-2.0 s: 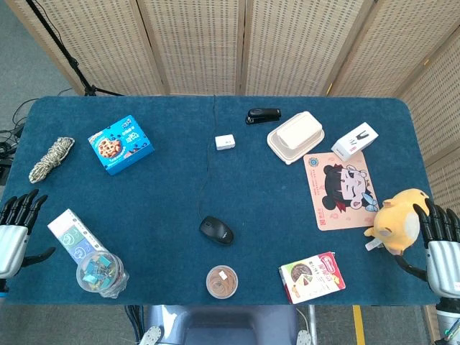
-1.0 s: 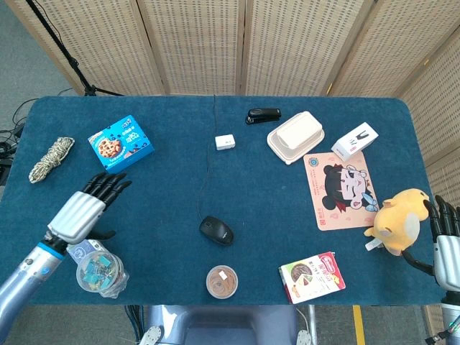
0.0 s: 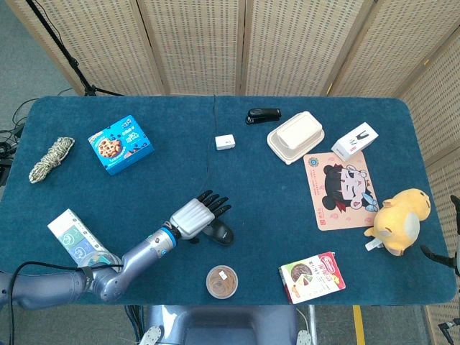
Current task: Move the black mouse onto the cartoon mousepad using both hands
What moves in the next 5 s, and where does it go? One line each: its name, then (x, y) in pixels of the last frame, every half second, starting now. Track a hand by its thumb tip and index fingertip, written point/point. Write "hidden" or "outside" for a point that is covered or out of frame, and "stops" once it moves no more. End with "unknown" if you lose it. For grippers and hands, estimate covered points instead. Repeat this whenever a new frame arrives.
black wired mouse: (216, 230) (216, 230) (216, 229) (219, 221) (245, 206) (267, 203) (273, 203) stops
left robot hand: (198, 240)/(231, 206) (211, 243)/(244, 212) (219, 238)/(235, 217) (223, 230)/(237, 211) (251, 217)/(266, 198) (274, 215)/(290, 197) (270, 213)/(296, 189) (215, 200)/(246, 162) (118, 198)/(123, 146) (67, 210)/(54, 154) (61, 212)/(45, 155)
right robot hand: (421, 247)/(451, 196) (425, 245)/(457, 195) (425, 246)/(458, 196) (426, 246)/(458, 196) (429, 246)/(459, 196) (429, 245)/(459, 196) (426, 245)/(458, 196) (411, 243)/(437, 192) (372, 224)/(384, 173) (322, 213)/(322, 163) (280, 214)/(279, 165)

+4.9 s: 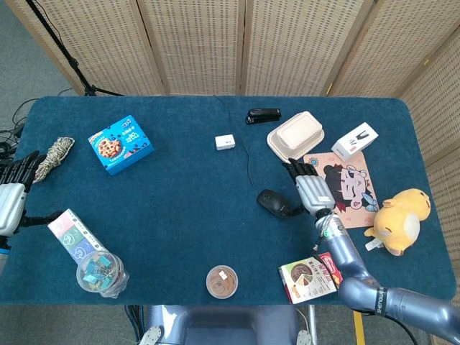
black wired mouse: (273, 203) (273, 203) (273, 203) (273, 203) (275, 200) (315, 176) (331, 180) (340, 183) stops
left robot hand: (62, 212)/(45, 155) (59, 211)/(42, 154) (57, 209)/(39, 152) (57, 209)/(40, 152) (59, 211)/(42, 154) (61, 213)/(45, 155) (62, 213)/(47, 156) (62, 213)/(48, 157) (62, 213)/(47, 157) (62, 215)/(49, 159) (55, 230)/(39, 174)
right robot hand: (284, 213)/(282, 163) (264, 217)/(264, 171) (264, 218)/(264, 173) (267, 214)/(267, 186) (270, 211)/(272, 185) (322, 199)/(313, 162) (331, 201)/(330, 169) (336, 203)/(339, 173) (330, 199)/(339, 162) (326, 204)/(339, 158) (355, 226)/(366, 178)

